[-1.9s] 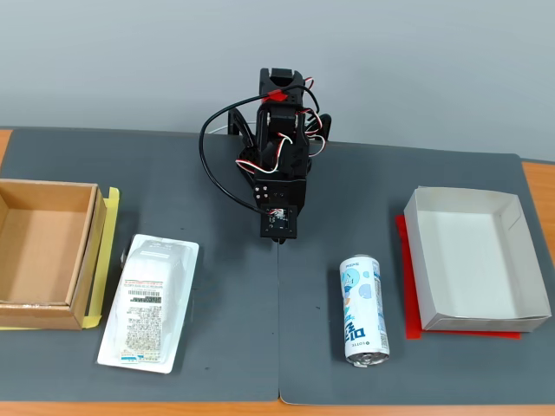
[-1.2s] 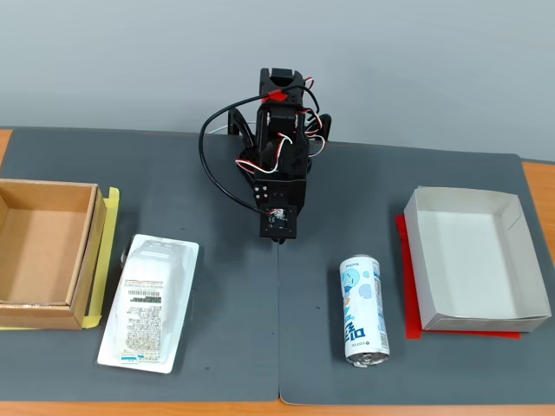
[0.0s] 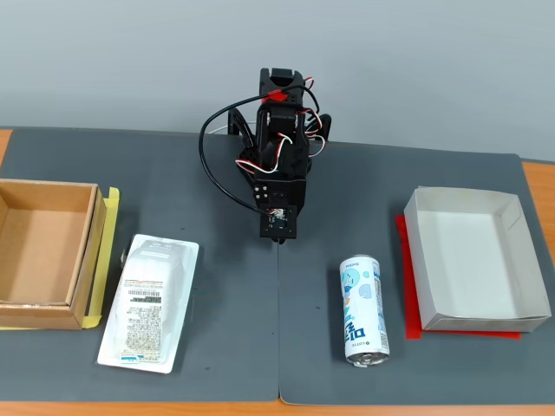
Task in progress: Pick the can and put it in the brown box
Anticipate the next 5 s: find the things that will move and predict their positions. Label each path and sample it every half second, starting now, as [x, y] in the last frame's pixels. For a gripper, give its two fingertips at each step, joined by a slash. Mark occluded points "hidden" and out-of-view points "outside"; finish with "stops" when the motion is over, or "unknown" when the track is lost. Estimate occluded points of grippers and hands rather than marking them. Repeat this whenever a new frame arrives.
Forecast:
gripper: [278, 244]/[278, 244] [278, 244]/[278, 244] [278, 244]/[278, 244] [282, 234]/[282, 234] [314, 235]/[314, 235] [351, 259]/[351, 259] [384, 283]/[367, 285] [387, 292]/[338, 295] [400, 302]/[352, 307] [392, 305]/[346, 309] [389, 315]/[344, 319]

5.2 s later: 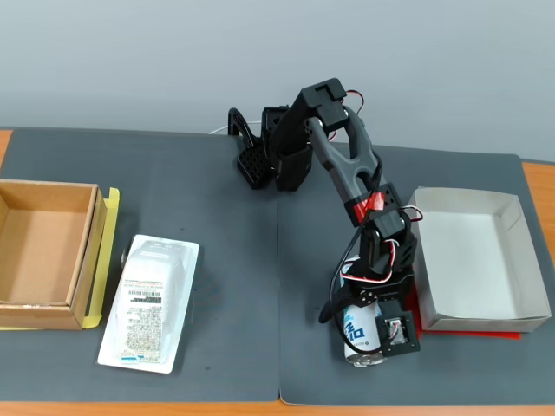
white and blue drink can: [362, 310] [365, 310] [365, 303] [333, 289] [232, 238] [111, 195] [45, 195] [16, 212] [4, 232] [44, 257] [41, 260]
gripper: [382, 319]/[337, 321] [381, 323]/[357, 324] [380, 316]/[360, 317] [358, 305]/[336, 308] [250, 264]/[224, 262] [124, 209]/[99, 198] [37, 219]/[13, 205] [24, 234]/[1, 224] [19, 239]/outside [20, 240]/outside [55, 230]/[55, 230]

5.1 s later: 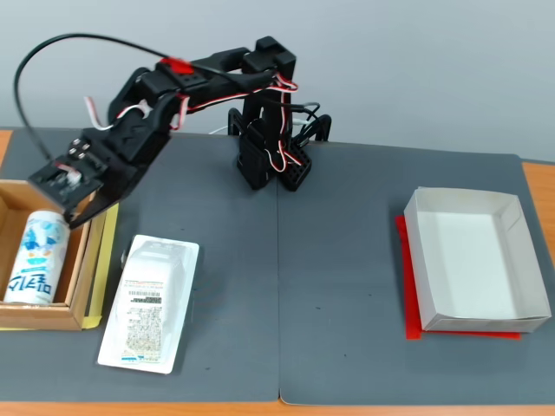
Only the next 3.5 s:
gripper: [68, 225]/[68, 224] [153, 217]/[152, 217] [224, 229]/[223, 229] [264, 253]/[263, 253] [271, 260]/[271, 260] [284, 244]/[283, 244] [279, 244]/[279, 244] [278, 244]/[278, 244]

